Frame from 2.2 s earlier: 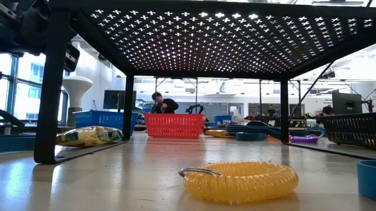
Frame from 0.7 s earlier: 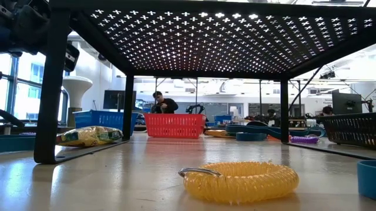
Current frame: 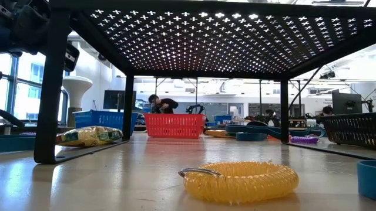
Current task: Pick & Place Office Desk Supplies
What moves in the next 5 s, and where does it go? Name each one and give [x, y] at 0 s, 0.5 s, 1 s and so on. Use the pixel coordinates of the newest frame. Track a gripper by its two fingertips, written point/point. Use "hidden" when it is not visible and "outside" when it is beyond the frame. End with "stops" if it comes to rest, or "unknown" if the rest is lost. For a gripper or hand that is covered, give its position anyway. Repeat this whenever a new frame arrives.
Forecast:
teal rubber band: hidden hidden hidden hidden hidden hidden hidden hidden hidden [104, 72] [99, 96]
left gripper: outside outside outside outside outside outside outside outside [101, 32]/[105, 32] [109, 53]/[113, 53] [109, 89]/[112, 89]

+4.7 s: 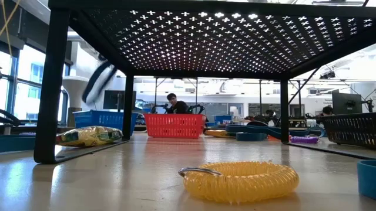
teal rubber band: [100, 81] [99, 105] hidden hidden hidden hidden hidden hidden hidden hidden hidden
purple coil keychain: [32, 135] [32, 135] [32, 135] [32, 135] [32, 135] [32, 135] [32, 135] [32, 135] hidden hidden [43, 84]
left gripper: [111, 64]/[115, 64] [107, 105]/[111, 105] [102, 110]/[107, 108] [66, 111]/[73, 110] [31, 112]/[39, 111] [20, 121]/[34, 120] [24, 123]/[40, 122] [31, 130]/[46, 129] [30, 136]/[41, 134] [28, 138]/[35, 137] [39, 97]/[44, 97]

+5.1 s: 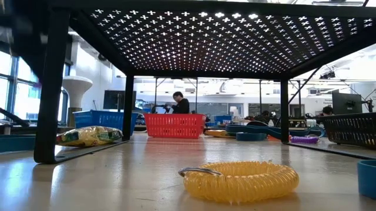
black perforated metal shelf: [206, 61] [206, 61] [206, 61] [206, 61] [206, 61] [206, 61] [206, 61] [206, 61] [206, 61] [204, 60] [195, 58]
yellow snack bag: [89, 137] [89, 137] [89, 137] [89, 137] [89, 137] [89, 137] [89, 137] [89, 137] [89, 137] [87, 136] [76, 136]

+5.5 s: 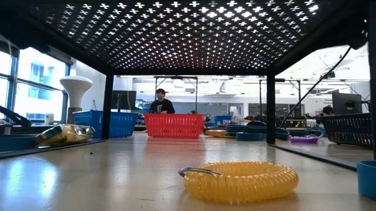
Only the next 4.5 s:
black perforated metal shelf: [186, 56] [206, 57] [212, 59] [212, 59] [212, 59] [213, 59] [216, 59] [219, 59] stops
left gripper: [22, 49]/[46, 52] [66, 42]/[88, 49] [47, 56]/[70, 59] [29, 75]/[61, 77] [43, 95]/[66, 90] [58, 99]/[68, 100] [63, 107]/[77, 108] [69, 115]/[85, 115] [63, 130]/[75, 128] [60, 136]/[70, 133]

